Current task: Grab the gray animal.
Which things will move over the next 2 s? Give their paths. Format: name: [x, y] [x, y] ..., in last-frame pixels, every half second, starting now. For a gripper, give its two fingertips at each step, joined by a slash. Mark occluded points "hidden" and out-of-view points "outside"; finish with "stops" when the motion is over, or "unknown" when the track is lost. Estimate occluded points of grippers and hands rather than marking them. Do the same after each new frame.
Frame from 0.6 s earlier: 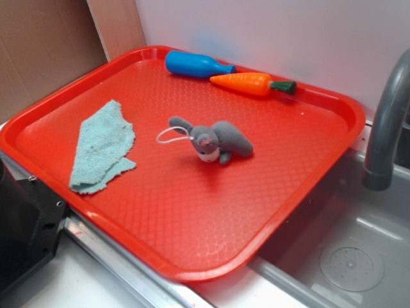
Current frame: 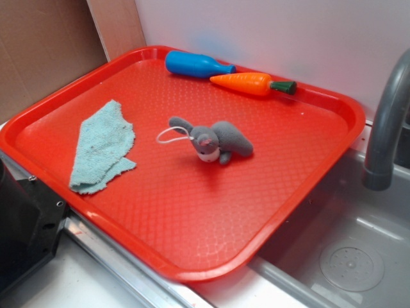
gray plush bunny: [215, 141] [215, 141] [215, 141] [216, 141] [231, 134]
robot's right gripper: outside [101, 32]/[151, 33] [177, 91]/[228, 91] [214, 129]/[260, 141] [236, 132]/[271, 142]

